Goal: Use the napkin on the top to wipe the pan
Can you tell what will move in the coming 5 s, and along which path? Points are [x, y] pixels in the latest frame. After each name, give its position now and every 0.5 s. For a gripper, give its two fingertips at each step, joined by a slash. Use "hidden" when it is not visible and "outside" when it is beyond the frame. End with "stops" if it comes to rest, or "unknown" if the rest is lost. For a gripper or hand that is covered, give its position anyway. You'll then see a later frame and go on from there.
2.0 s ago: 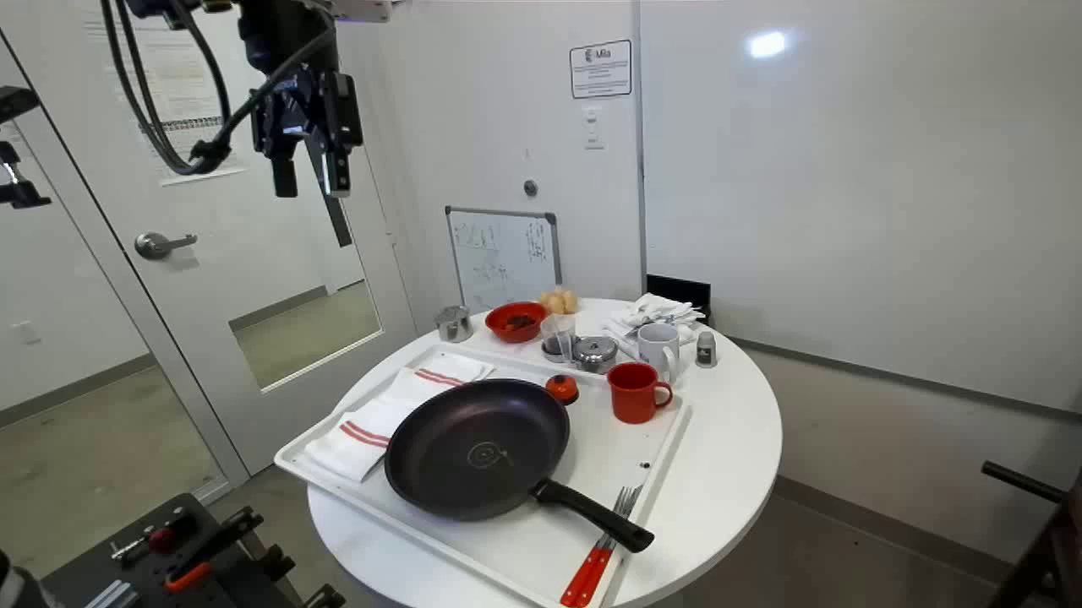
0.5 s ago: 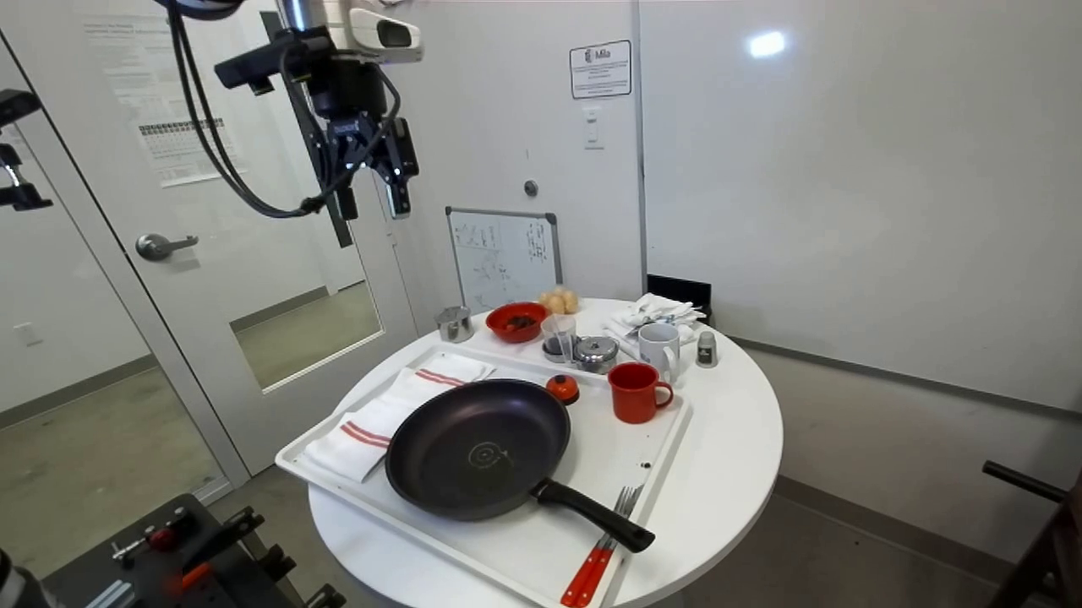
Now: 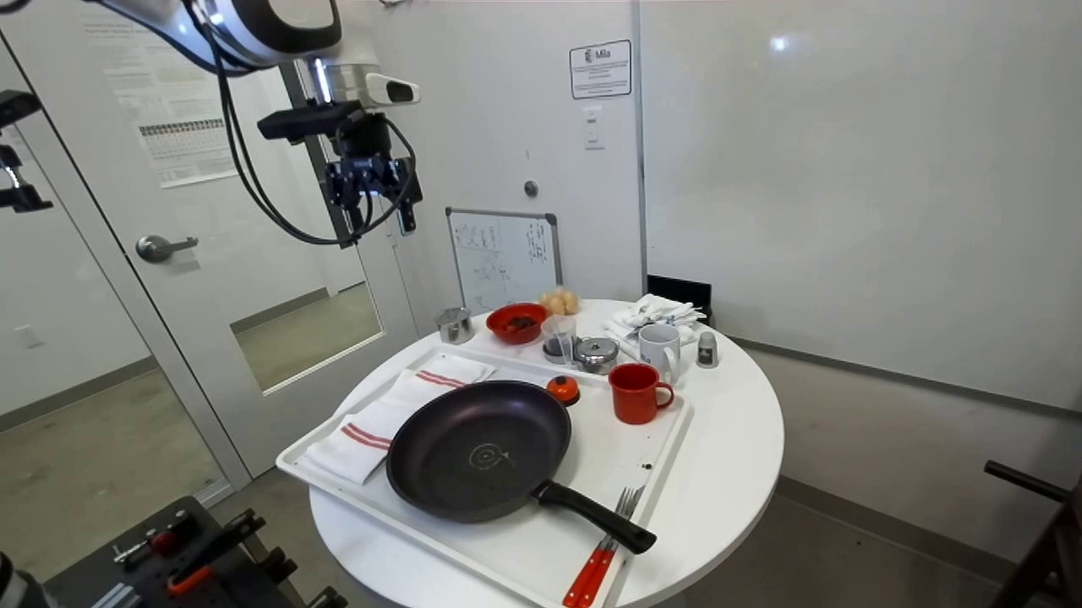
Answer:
gripper: [409, 235]/[364, 235] [411, 238]/[367, 240] [444, 261]/[403, 262] [446, 263]/[405, 263] [453, 307]/[414, 303] [457, 324]/[419, 319] [458, 345]/[422, 339] [461, 362]/[425, 355] [458, 361]/[422, 354] [462, 365]/[426, 358] [454, 375]/[418, 367]

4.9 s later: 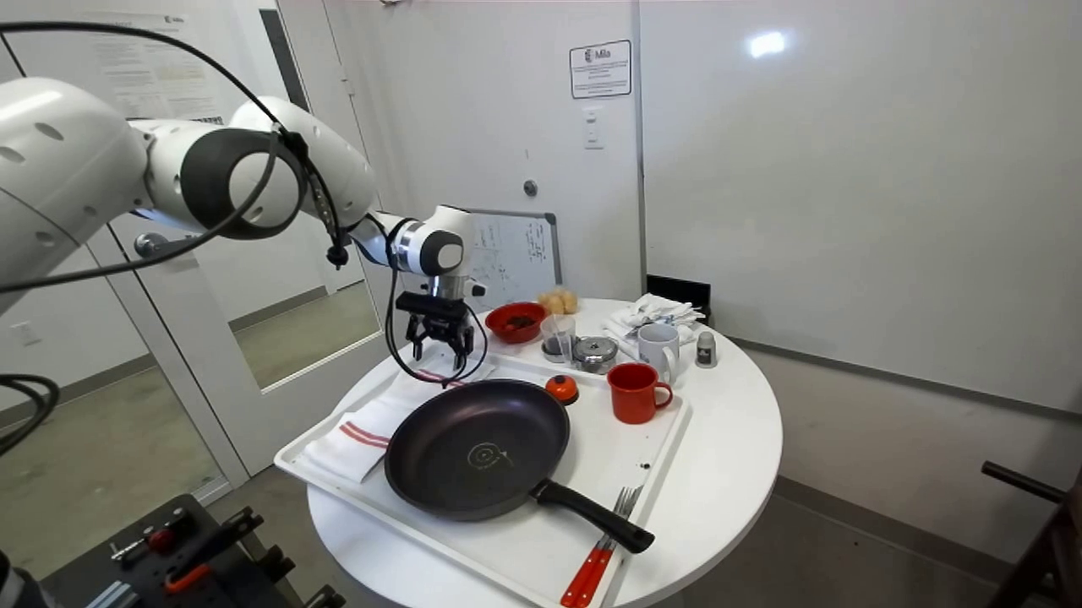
white napkin with red stripes: [435, 380] [435, 380] [435, 380] [433, 379] [430, 375] [426, 370] [422, 363] [427, 390] [442, 406] [430, 409] [420, 401]
black frying pan: [489, 456] [489, 456] [489, 456] [489, 456] [489, 456] [489, 456] [489, 456] [490, 458] [502, 476] stops
gripper: [456, 372]/[420, 364] [451, 389]/[416, 379] [452, 395]/[417, 385] [444, 396]/[426, 391] [437, 391]/[431, 389] [430, 376]/[424, 375] [421, 357]/[415, 356] [443, 391]/[437, 390] [459, 409]/[452, 407] [455, 409]/[449, 407] [433, 399]/[427, 398]

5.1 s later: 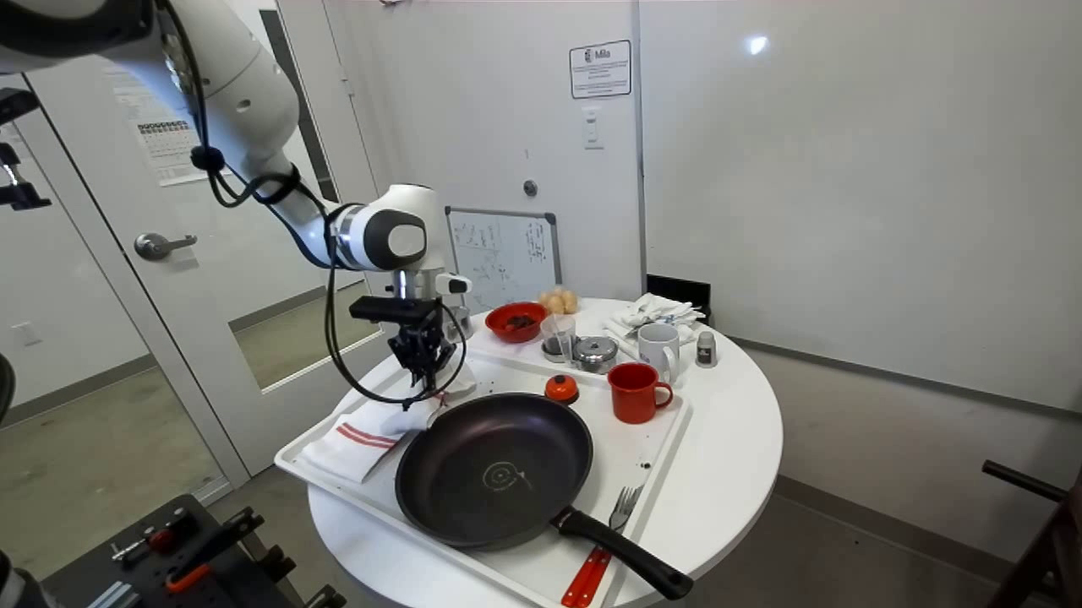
white napkin with red stripes: [418, 399] [440, 399] [465, 437] [464, 445] [469, 451] [485, 454] [501, 458] [508, 460] [505, 462] [487, 444] [468, 427]
gripper: [430, 395]/[423, 394] [439, 398]/[432, 397] [458, 440]/[451, 437] [459, 466]/[452, 462] [466, 452]/[460, 449] [482, 451]/[476, 448] [499, 462]/[494, 457] [513, 478]/[509, 472] [515, 486]/[510, 479] [478, 447]/[473, 443] [463, 431]/[457, 428]

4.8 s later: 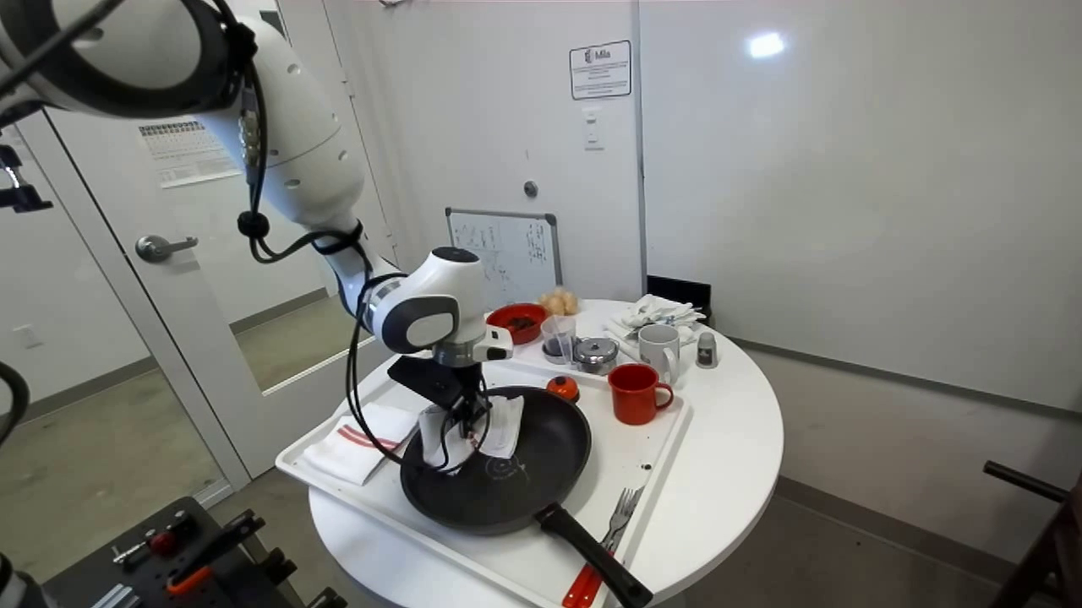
white napkin with red stripes: [472, 431] [464, 421] [457, 416] [456, 415] [473, 431] [474, 441] [454, 440] [435, 440] [443, 447] [456, 456] [469, 461]
black frying pan: [504, 469] [496, 457] [488, 448] stops
gripper: [465, 435]/[459, 431] [459, 425]/[453, 422] [444, 412]/[438, 410] [454, 426]/[448, 423] [478, 441]/[472, 437] [472, 454]/[466, 449] [437, 449]/[431, 445] [434, 451]/[429, 447] [439, 463]/[434, 458] [448, 481]/[444, 476] [465, 495]/[460, 490]

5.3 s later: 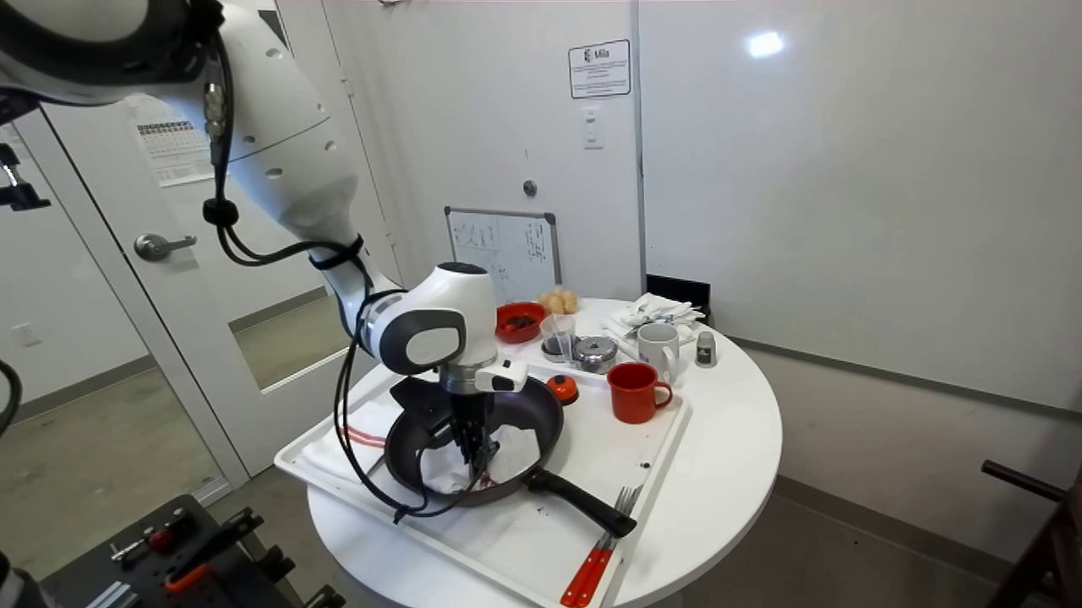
white napkin with red stripes: [478, 458] [491, 431] [468, 421] [458, 426] [457, 442] [455, 448] [445, 416] [422, 366] [411, 349] stops
gripper: [478, 480]/[473, 475] [491, 446]/[485, 443] [458, 427]/[452, 424] [459, 442]/[452, 440] [455, 465]/[449, 461] [455, 467]/[449, 463] [438, 427]/[431, 424] [415, 374]/[408, 374] [404, 348]/[397, 349] [410, 362]/[403, 363] [413, 343]/[406, 344]

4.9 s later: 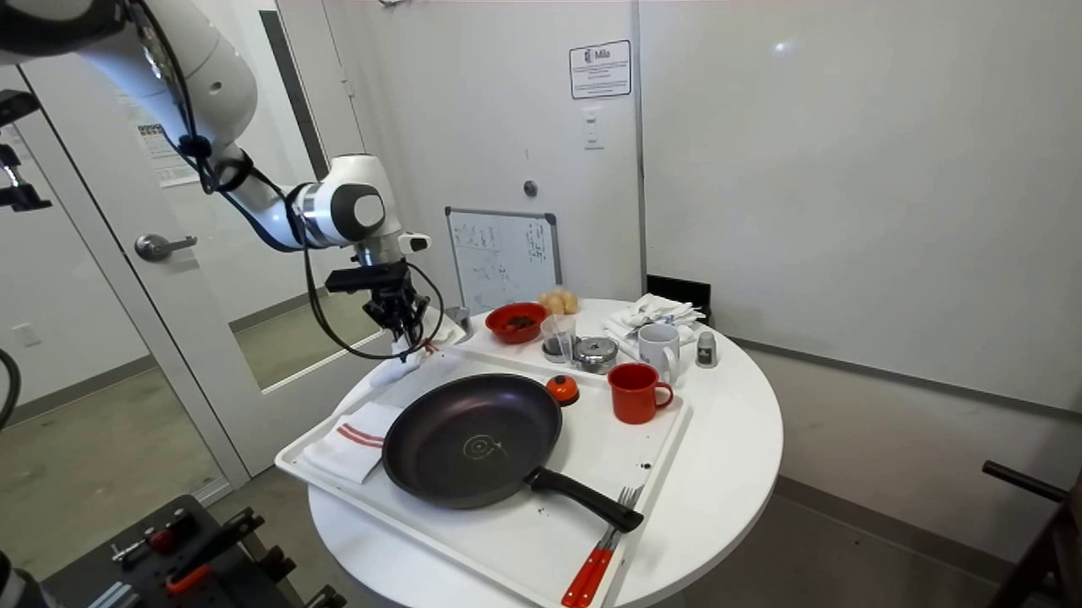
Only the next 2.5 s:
white napkin with red stripes: [418, 345] [427, 352] [434, 359] [430, 366] [426, 373] [424, 377]
gripper: [413, 346]/[406, 347] [425, 340]/[419, 341] [436, 360]/[430, 360] [431, 381]/[424, 381] [435, 383]/[423, 383] [443, 378]/[411, 376]

